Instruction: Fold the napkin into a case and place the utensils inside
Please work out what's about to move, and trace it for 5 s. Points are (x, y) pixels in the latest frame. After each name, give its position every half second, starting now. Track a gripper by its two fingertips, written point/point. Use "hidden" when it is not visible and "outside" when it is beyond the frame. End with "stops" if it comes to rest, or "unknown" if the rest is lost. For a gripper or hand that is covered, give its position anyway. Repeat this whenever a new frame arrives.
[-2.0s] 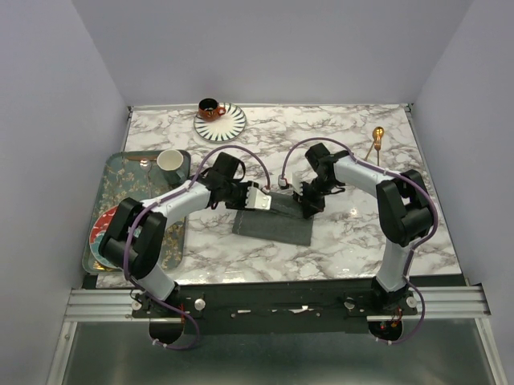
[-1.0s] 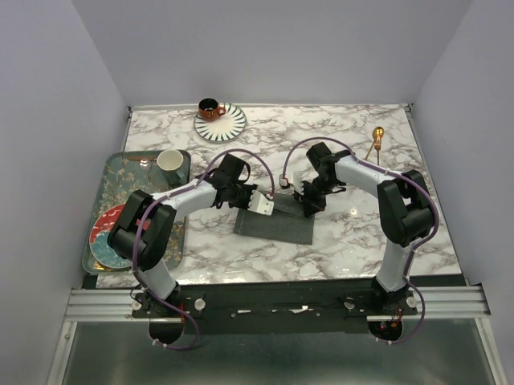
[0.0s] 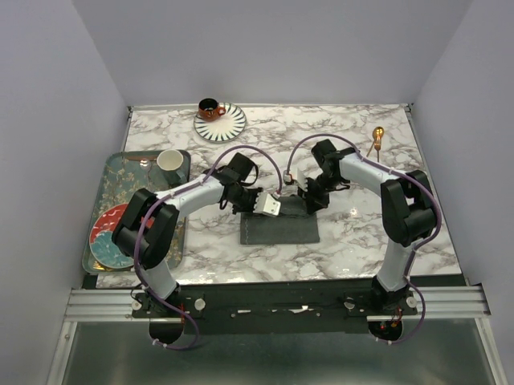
robot's left gripper: (255, 212)/(255, 212) (255, 218)/(255, 218) (256, 218)/(256, 218) (250, 185)/(253, 193) (271, 195)/(275, 193) (271, 206)/(274, 204) (271, 195)/(275, 193) (269, 212)/(271, 211) stops
robot's right gripper: (308, 212)/(308, 212) (311, 209)/(311, 209) (312, 214)/(312, 214) (311, 215)/(311, 215) (311, 215)/(311, 215) (311, 215)/(311, 215) (311, 215)/(311, 215) (311, 217)/(311, 213) (306, 180)/(309, 172) (303, 192)/(308, 189) (306, 205)/(313, 203)

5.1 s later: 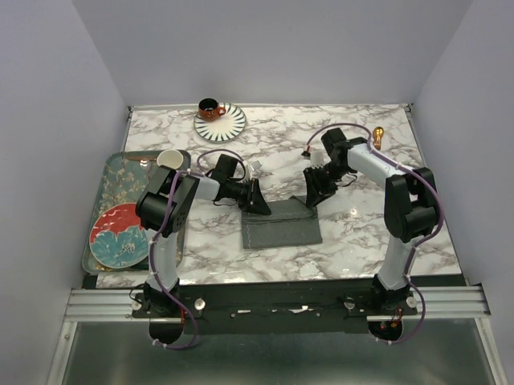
robot's left gripper: (268, 212)/(270, 211) (268, 212)/(269, 211) (284, 192)/(287, 191) (305, 197)/(306, 196) (308, 196)/(310, 195) (305, 202)/(305, 202) (304, 202)/(304, 202) (304, 202)/(306, 201) (285, 208)/(290, 204) (270, 210)/(273, 207) (261, 206)/(262, 205)
robot's right gripper: (308, 206)/(313, 205) (313, 214)/(313, 214) (314, 215)/(314, 215) (313, 215)/(313, 215) (313, 215)/(313, 215) (313, 215)/(313, 215) (310, 198)/(312, 198) (307, 213)/(308, 213) stops

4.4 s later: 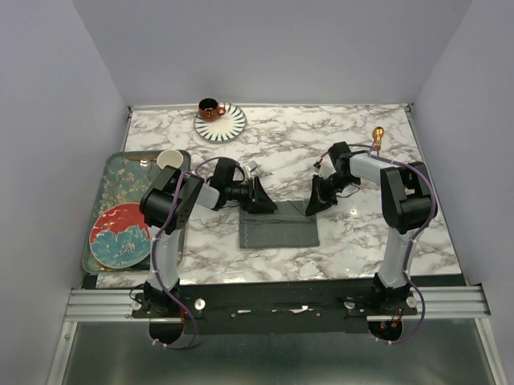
robot's left gripper: (272, 209)/(276, 206) (257, 206)/(261, 203) (286, 194)/(286, 194) (300, 209)/(300, 209) (299, 208)/(299, 208) (299, 208)/(299, 208) (276, 199)/(279, 198) (259, 209)/(261, 207) (254, 199)/(258, 204) (267, 244)/(267, 254) (274, 244)/(273, 252)
robot's right gripper: (308, 214)/(308, 215) (307, 215)/(307, 215) (307, 215)/(307, 215) (306, 214)/(307, 214) (294, 210)/(298, 214) (295, 217)/(299, 222) (296, 219)/(299, 222) (295, 220)/(297, 222) (296, 208)/(299, 209) (299, 208)/(302, 209) (300, 213)/(304, 213)

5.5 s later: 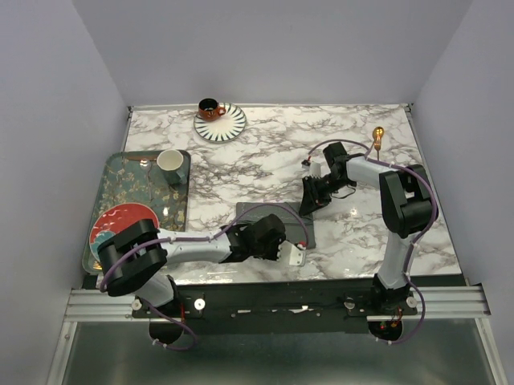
dark grey cloth napkin: (275, 226) (276, 225) (276, 224) (275, 225) (275, 225) (275, 222) (274, 223) (274, 224) (275, 221) (274, 217) (274, 215)
robot's left gripper: (273, 244)/(273, 244) (279, 224)/(279, 224) (272, 217)/(273, 224) (267, 241)/(266, 253) (272, 242)/(272, 242) (276, 220)/(276, 220) (266, 228)/(266, 235) (267, 235)/(266, 245) (270, 239)/(270, 239) (275, 218)/(275, 218) (272, 218)/(272, 218)

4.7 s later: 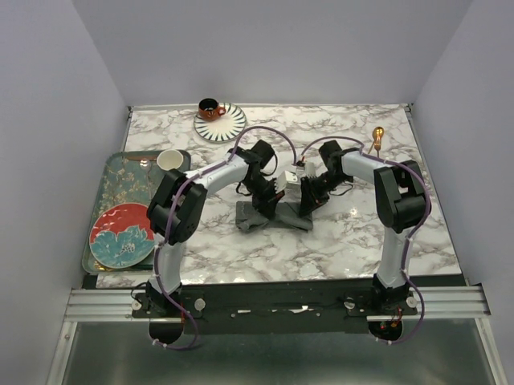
robot's left gripper: (273, 218)/(273, 218) (272, 218)/(272, 218) (273, 218)/(273, 218) (273, 217)/(273, 217) (272, 216)/(272, 216) (272, 215)/(272, 215) (272, 215)/(272, 215) (264, 198)/(267, 201) (244, 186)/(248, 196) (257, 205)/(258, 223) (253, 205)/(253, 205)
robot's right gripper: (300, 215)/(303, 215) (299, 213)/(304, 212) (304, 200)/(310, 190) (293, 212)/(292, 195) (293, 217)/(291, 206) (296, 216)/(296, 206) (299, 210)/(299, 210) (300, 210)/(300, 210) (299, 205)/(299, 205) stops

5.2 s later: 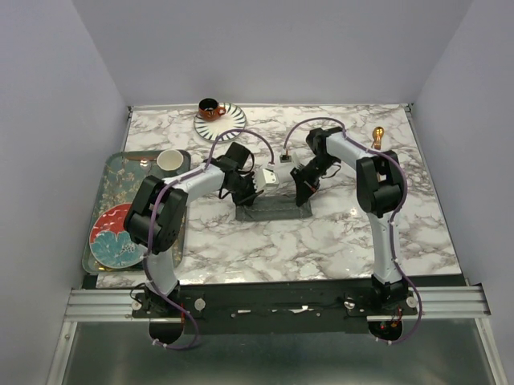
dark grey cloth napkin: (273, 208) (273, 221) (263, 237) (262, 237) (260, 238) (260, 237) (262, 235) (263, 233) stops
robot's left gripper: (252, 205)/(252, 205) (251, 221)/(251, 221) (240, 237)/(240, 237) (234, 223)/(236, 231) (255, 237)/(257, 241) (260, 242)/(261, 242) (261, 241)/(262, 241) (261, 237)/(262, 237) (258, 231)/(260, 231) (255, 232)/(256, 232) (250, 234)/(251, 234)
robot's right gripper: (297, 205)/(297, 205) (298, 217)/(298, 217) (288, 230)/(288, 230) (285, 237)/(285, 237) (285, 237)/(285, 237) (287, 236)/(287, 235) (285, 218)/(289, 214) (279, 235)/(282, 235) (282, 232)/(284, 233) stops

